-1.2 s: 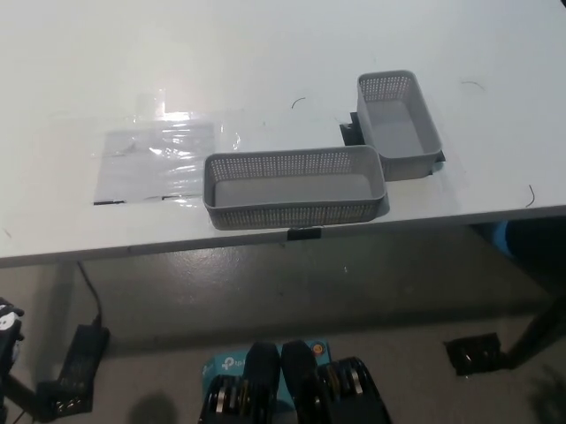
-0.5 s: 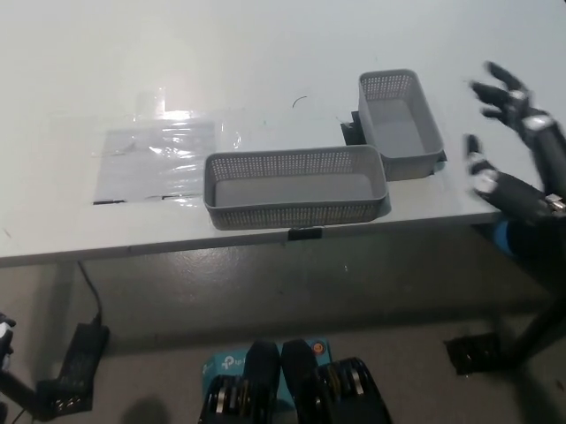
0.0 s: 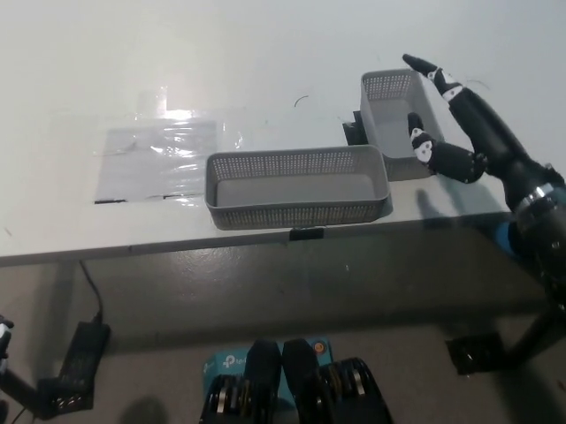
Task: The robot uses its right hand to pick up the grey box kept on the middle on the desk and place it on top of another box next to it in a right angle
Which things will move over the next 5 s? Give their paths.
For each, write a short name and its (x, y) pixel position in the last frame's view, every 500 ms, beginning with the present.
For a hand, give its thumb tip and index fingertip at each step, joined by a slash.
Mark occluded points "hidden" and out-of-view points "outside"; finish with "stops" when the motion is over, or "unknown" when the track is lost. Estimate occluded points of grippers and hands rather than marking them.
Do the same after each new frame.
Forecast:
grey perforated plastic box: (400, 124) (400, 124) (400, 124) (400, 124) (400, 124) (402, 124) (403, 125) (407, 118) (426, 119) (430, 97) (383, 68)
left robot hand: (6, 355)/(12, 324) (5, 355)/(11, 325) (5, 356)/(12, 325) (2, 366)/(10, 336) (1, 375)/(9, 348) outside outside outside outside outside outside
right robot hand: (413, 115)/(404, 57) (403, 130)/(388, 78) (398, 164)/(377, 119) (399, 182)/(376, 143) (397, 175)/(374, 137) (405, 174)/(383, 138) (410, 176)/(390, 144) (400, 167)/(386, 148) (405, 169)/(395, 149) (402, 152)/(396, 128) (363, 133)/(356, 100)

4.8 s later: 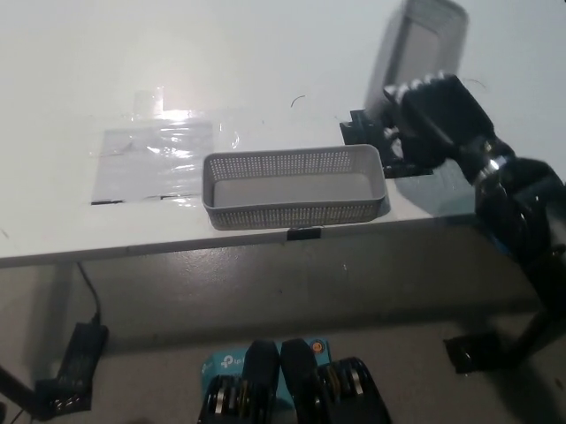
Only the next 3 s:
grey perforated plastic box: (416, 62) (334, 78) (326, 124) (321, 153) (320, 156) (286, 151) (286, 151)
right robot hand: (390, 123)/(386, 94) (322, 148)/(310, 109) (317, 181)/(304, 151) (312, 204)/(298, 179) (309, 211)/(293, 191) (316, 213)/(265, 176) (334, 193)/(278, 140)

